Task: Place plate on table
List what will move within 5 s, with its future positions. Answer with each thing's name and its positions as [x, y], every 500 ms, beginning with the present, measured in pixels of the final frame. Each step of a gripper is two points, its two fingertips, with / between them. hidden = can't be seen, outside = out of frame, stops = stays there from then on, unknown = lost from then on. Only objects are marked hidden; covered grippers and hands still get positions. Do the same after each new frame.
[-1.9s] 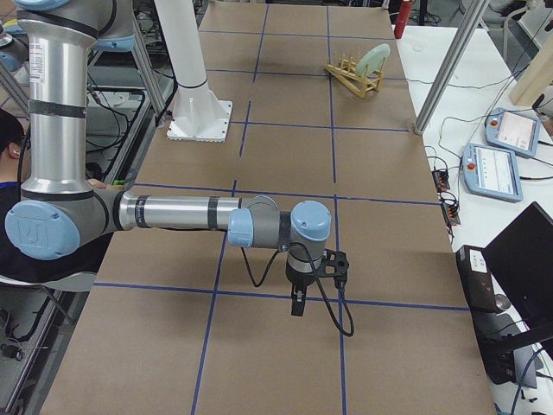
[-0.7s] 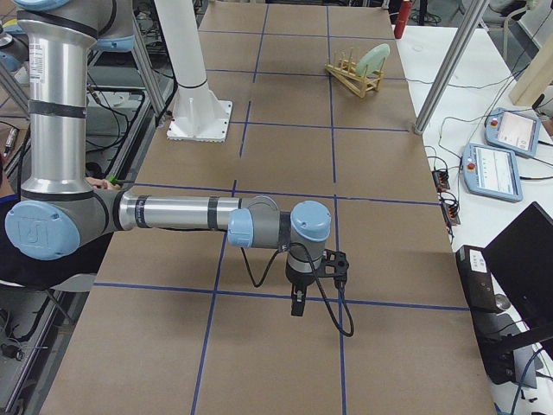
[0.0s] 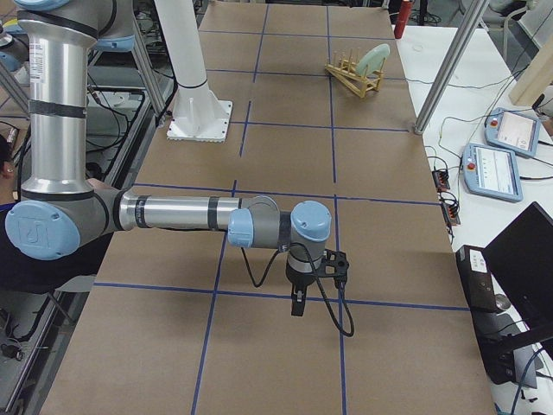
pale green plate: [372, 60] [372, 60] [372, 60] [372, 60] [372, 60] [374, 53] [375, 45] [377, 37] [378, 23] [366, 17] [353, 15]
right gripper: outside outside outside [382, 48]/[374, 51] [380, 51]/[377, 50] [381, 42]/[378, 41] [382, 32]/[379, 32] [383, 22]/[380, 21] [384, 8]/[381, 7] [371, 4]/[368, 3] [357, 5]/[354, 4]

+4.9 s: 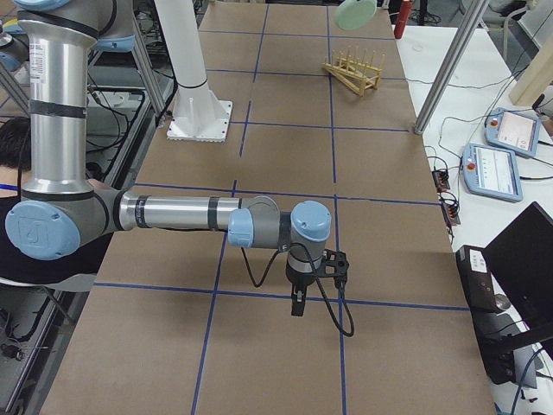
pale green plate: [355, 12] [341, 32] [332, 49] [323, 66] [316, 81] [314, 87] stops
right gripper: [359, 1]/[357, 0] [342, 32]/[340, 29] [330, 53]/[328, 52] [318, 73]/[316, 74] [307, 90]/[305, 92] [306, 92]/[302, 94] [313, 80]/[310, 80] [328, 53]/[326, 52] [329, 18]/[328, 16] outside outside

